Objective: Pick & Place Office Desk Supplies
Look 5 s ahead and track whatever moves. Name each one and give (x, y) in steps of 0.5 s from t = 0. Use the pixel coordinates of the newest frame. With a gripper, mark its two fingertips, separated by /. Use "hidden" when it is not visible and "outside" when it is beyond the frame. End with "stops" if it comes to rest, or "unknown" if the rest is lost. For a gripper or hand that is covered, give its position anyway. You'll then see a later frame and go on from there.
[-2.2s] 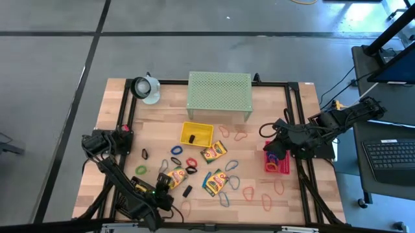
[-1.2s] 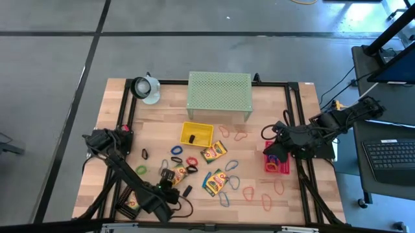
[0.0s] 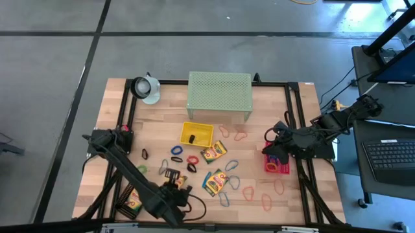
yellow and green crayon box: (176, 184) (167, 188) (136, 199) (128, 202) (129, 199) (134, 194) (132, 194) (132, 190) stops
black plastic basket: (135, 198) (135, 198) (134, 197) (134, 197) (134, 197) (132, 192) stops
yellow and green crayon box: (136, 197) (136, 197) (137, 197) (137, 196) (137, 196) (135, 191) stops
left gripper: (169, 185)/(182, 190) (159, 189)/(173, 193) (130, 199)/(143, 204) (122, 201)/(135, 206) (122, 199)/(136, 203) (127, 195)/(140, 199) (125, 194)/(139, 199) (124, 192)/(138, 196) (123, 192)/(140, 197) (128, 194)/(144, 198) (153, 191)/(169, 192)
right gripper: (261, 151)/(262, 153) (260, 150)/(261, 152) (258, 152)/(259, 154) (256, 157)/(256, 159) (255, 160)/(256, 162) (253, 161)/(254, 163) (253, 160)/(254, 162) (253, 160)/(254, 162) (255, 164)/(255, 166) (255, 164)/(255, 166) (253, 158)/(253, 160)

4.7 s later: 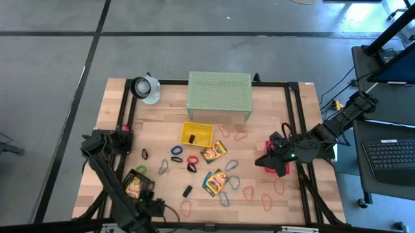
left gripper: (136, 194)/(153, 199) (168, 188)/(184, 186) (180, 193)/(191, 184) (184, 194)/(192, 187) (186, 192)/(189, 190) (187, 174)/(190, 172) (193, 137)/(196, 136) (194, 133)/(198, 131) (194, 136)/(200, 135) (190, 141)/(197, 140) (179, 149)/(187, 147)
right gripper: (254, 162)/(255, 164) (252, 153)/(252, 155) (252, 156)/(252, 158) (253, 161)/(254, 162) (254, 162)/(254, 164) (254, 162)/(255, 166) (251, 157)/(252, 160) (249, 152)/(249, 156) (247, 148)/(248, 151) stops

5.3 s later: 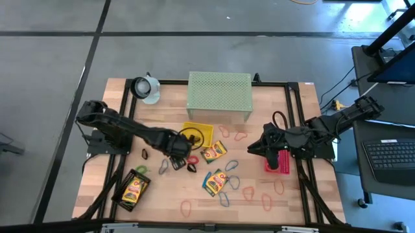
left gripper: (173, 153)/(182, 152) (173, 152)/(181, 151) (174, 152)/(180, 150) (175, 151)/(180, 150) (176, 149)/(178, 148) (178, 148)/(180, 148) (197, 147)/(199, 146) (212, 146)/(214, 145) (214, 147)/(215, 146) stops
right gripper: (248, 148)/(248, 151) (248, 148)/(248, 152) (247, 148)/(247, 152) (247, 148)/(247, 151) (247, 148)/(247, 151) (247, 148)/(247, 151) (238, 145)/(238, 153) (229, 141)/(231, 153) (225, 135)/(226, 149) (217, 137)/(219, 150) (216, 141)/(217, 148)

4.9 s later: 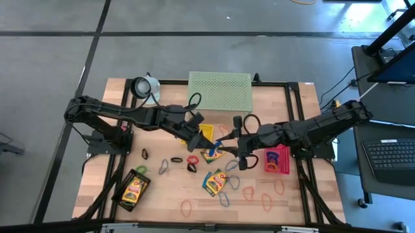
blue hair tie: (215, 148) (215, 148) (220, 146) (240, 141) (259, 137) (273, 145) (274, 155) stops
left gripper: (215, 148)/(217, 147) (215, 149)/(217, 147) (215, 148)/(217, 144) (210, 150)/(213, 146) (205, 152)/(208, 148) (194, 156)/(199, 152) (193, 157)/(198, 153) (193, 156)/(198, 153) (195, 155)/(202, 151) (198, 153)/(207, 149) (197, 153)/(207, 149)
right gripper: (216, 140)/(217, 148) (217, 144)/(217, 146) (222, 140)/(222, 142) (242, 139)/(242, 141) (262, 137)/(263, 139) (275, 145)/(276, 147) (275, 155)/(277, 157) (275, 155)/(278, 159) (278, 161)/(282, 167) (284, 178)/(288, 184) (279, 182)/(284, 188)

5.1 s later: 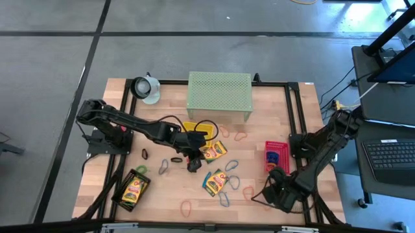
red rubber band: hidden hidden hidden hidden hidden hidden hidden (219, 176) (221, 173) (223, 170) (212, 149)
left gripper: (197, 153)/(207, 150) (196, 153)/(207, 151) (196, 153)/(207, 151) (196, 153)/(207, 151) (197, 157)/(207, 155) (213, 167)/(216, 161) (215, 173)/(220, 166) (217, 179)/(224, 170) (220, 175)/(224, 169) (223, 168)/(224, 166) (211, 148)/(213, 146)
right gripper: (278, 183)/(283, 188) (276, 184)/(281, 190) (277, 184)/(281, 190) (278, 186)/(279, 188) (272, 194)/(274, 195) (255, 198)/(257, 200) (239, 189)/(240, 191) (223, 179)/(224, 181) (222, 174)/(222, 177) (225, 170)/(225, 173) (230, 160)/(227, 167)

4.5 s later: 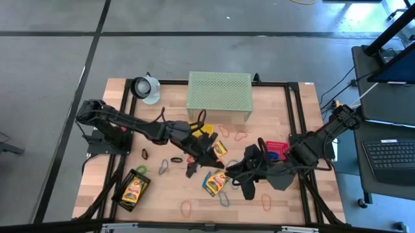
red rubber band: (223, 170) (212, 149) hidden hidden (206, 137) stops
left gripper: (223, 168)/(224, 166) (211, 148)/(213, 146) (204, 137)/(208, 136) (201, 136)/(207, 134) (190, 131)/(197, 129) (174, 155)/(182, 155) (174, 157)/(181, 157) (174, 159)/(181, 159) (175, 160)/(180, 160) (179, 154)/(182, 154) (187, 140)/(190, 140)
right gripper: (225, 170)/(225, 173) (230, 160)/(227, 167) (239, 155)/(236, 162) (250, 152)/(248, 158) (254, 157)/(252, 162) (255, 158)/(254, 164) (256, 160)/(254, 166) (256, 162)/(255, 168) stops

